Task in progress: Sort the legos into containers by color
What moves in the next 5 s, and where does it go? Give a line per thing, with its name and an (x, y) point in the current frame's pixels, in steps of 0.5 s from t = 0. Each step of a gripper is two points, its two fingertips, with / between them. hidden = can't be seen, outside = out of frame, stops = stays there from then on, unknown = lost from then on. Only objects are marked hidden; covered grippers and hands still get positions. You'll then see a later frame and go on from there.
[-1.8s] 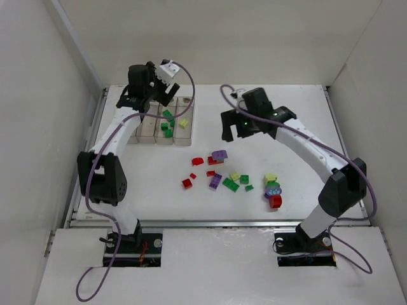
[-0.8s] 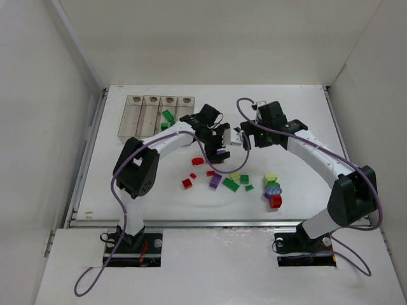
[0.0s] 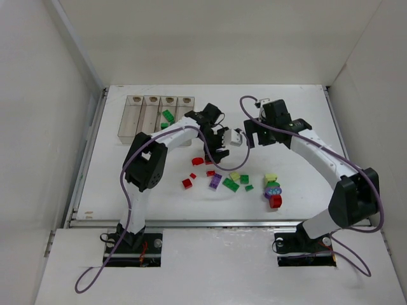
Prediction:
purple curved lego brick: hidden (220, 154) (214, 127) (210, 101) (213, 106) (205, 105) hidden hidden hidden hidden (173, 121)
long red lego brick: (213, 160) (213, 160) (211, 136) (211, 113) (213, 118) (212, 116) (198, 100) (161, 110) (150, 123) (149, 133) hidden
robot's left gripper: (220, 149)/(219, 163) (217, 157)/(217, 162) (219, 132)/(220, 138) (215, 102)/(216, 109) (218, 113)/(218, 119) (216, 112)/(215, 119) (177, 111)/(181, 116) (130, 126)/(138, 128) (120, 124)/(128, 126) (133, 124)/(140, 126) (184, 113)/(187, 119)
robot's right gripper: (248, 143)/(268, 138) (249, 140)/(270, 135) (253, 133)/(274, 128) (218, 127)/(230, 112) (214, 122)/(219, 112) (213, 121)/(216, 115) (198, 105)/(204, 101) (159, 100)/(164, 97) (149, 128)/(154, 125) (146, 128)/(160, 119) (220, 100)/(232, 86)

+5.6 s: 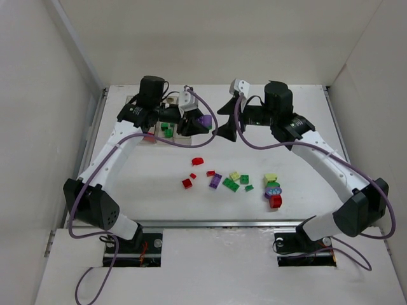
purple curved lego brick: (204, 121) (209, 125) (207, 126) (206, 127) (207, 126) (208, 126) (200, 121) (181, 110) hidden hidden hidden
small green lego brick: (209, 125) hidden hidden hidden (210, 132) (211, 132) (207, 132) (199, 131) hidden (163, 123) (162, 126)
robot's left gripper: (209, 123)/(209, 130) (213, 127)/(213, 135) (211, 128)/(211, 135) (212, 124)/(210, 144) (208, 121)/(207, 135) (209, 125)/(209, 132) (201, 119)/(201, 126) (183, 110)/(186, 116) (143, 110)/(150, 113) (133, 109)/(141, 110) (126, 110)/(132, 111)
robot's right gripper: (211, 131)/(216, 113) (210, 132)/(213, 117) (208, 132)/(209, 125) (209, 131)/(210, 124) (210, 132)/(212, 125) (210, 132)/(211, 125) (210, 138)/(211, 131) (201, 134)/(204, 129) (173, 117)/(177, 114) (162, 122)/(176, 114) (178, 105)/(193, 97)

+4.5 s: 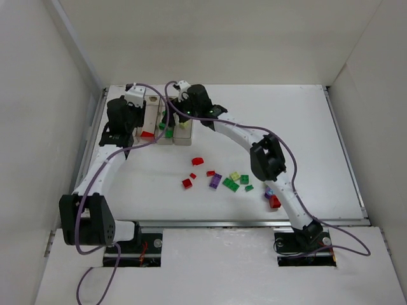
rounded red lego brick: (198, 161) (198, 161) (198, 161) (198, 161) (198, 161) (193, 155) (172, 117) hidden (149, 127) hidden (149, 127)
robot's left gripper: (133, 109)/(140, 111) (125, 110)/(132, 111) (122, 109)/(137, 112) (160, 110)/(168, 123) (204, 156)/(204, 165) (198, 160)/(198, 162) (171, 113)/(173, 115) (147, 113)/(151, 114) (140, 110)/(157, 122) (168, 122)/(181, 141) (189, 159)/(192, 181)
robot's right gripper: (162, 122)/(176, 114) (181, 103)/(196, 94) (196, 115)/(213, 106) (221, 130)/(238, 120) (234, 135)/(251, 126) (234, 137)/(251, 128) (231, 134)/(248, 125) (228, 130)/(245, 121) (228, 130)/(245, 121) (228, 132)/(245, 123) (225, 136)/(242, 127)

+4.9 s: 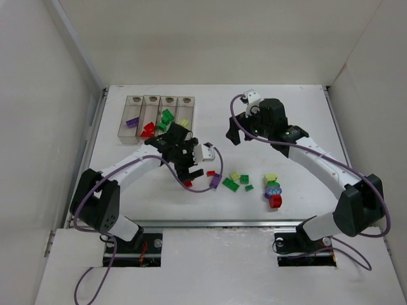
square red lego brick: (187, 184) (187, 184) hidden hidden hidden hidden hidden (155, 113) stops
small red lego brick: (211, 173) hidden hidden (211, 173) (211, 173) (211, 173) (211, 173) (211, 173) (212, 172) (213, 171) (206, 153)
robot's left gripper: (190, 158)/(193, 179) (186, 170)/(186, 192) (187, 178)/(188, 188) (179, 166)/(180, 172) (148, 107)/(153, 109) (141, 112)/(157, 117) (155, 88)/(170, 107) (206, 155)/(205, 171) (206, 168)/(205, 182) (211, 170)/(211, 172) (199, 141)/(201, 143)
robot's right gripper: (226, 135)/(243, 125) (226, 142)/(242, 133) (225, 146)/(242, 137) (222, 137)/(238, 128) (216, 126)/(232, 116) (218, 129)/(234, 119) (219, 138)/(235, 128) (244, 133)/(264, 128) (250, 137)/(270, 133) stops

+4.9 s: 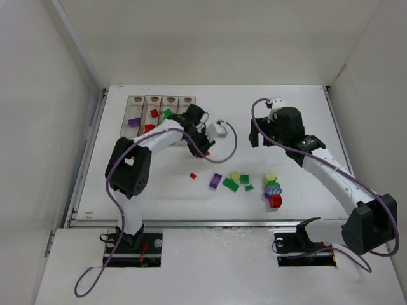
small red lego brick: (206, 153) hidden hidden (155, 120) (155, 120) (155, 120) (155, 120) (155, 120) (155, 120) hidden (155, 120)
purple rectangular lego brick: (216, 181) (216, 181) (216, 181) (216, 181) (216, 181) (216, 181) (216, 181) (216, 181) (212, 178) (210, 114) (205, 95)
robot's left gripper: (203, 154)/(204, 156) (149, 111)/(152, 112) (141, 119)/(155, 122) (125, 105)/(148, 106) (113, 92)/(139, 90) (99, 112)/(127, 108) (94, 113)/(122, 109) (97, 115)/(125, 111) (99, 115)/(126, 111) (145, 100)/(167, 116) (193, 104)/(207, 119)
robot's right gripper: (250, 136)/(270, 132) (246, 130)/(266, 127) (247, 124)/(268, 123) (269, 127)/(292, 129) (265, 152)/(287, 154) (208, 168)/(227, 168) (208, 172)/(226, 174) (209, 175)/(224, 176) (212, 175)/(219, 175) (210, 92)/(218, 94) (208, 80)/(215, 83)

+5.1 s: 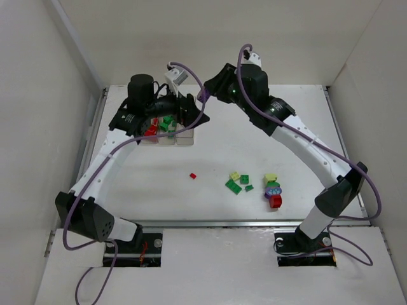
purple rectangular lego brick: (203, 95) hidden (203, 107) (205, 110) hidden (196, 104) hidden (132, 128) (132, 133) stops
long green lego brick: (233, 187) (233, 187) (233, 187) (233, 187) (233, 187) (233, 187) (233, 187) (233, 187) (233, 187) (233, 187) (242, 207)
robot's left gripper: (195, 105)/(209, 117) (202, 103)/(212, 109) (191, 112)/(199, 131) (199, 113)/(204, 131) (205, 106)/(215, 116) (204, 108)/(208, 111) (135, 108)/(140, 108) (122, 117)/(137, 118) (113, 104)/(136, 107) (113, 106)/(138, 108) (115, 112)/(140, 113)
robot's right gripper: (206, 83)/(213, 85) (202, 90)/(209, 92) (205, 95)/(211, 92) (204, 102)/(208, 97) (200, 94)/(207, 94) (197, 92)/(216, 95) (219, 99)/(239, 106) (224, 103)/(244, 110) (221, 127)/(243, 124) (228, 174)/(244, 166) (232, 177)/(237, 174)

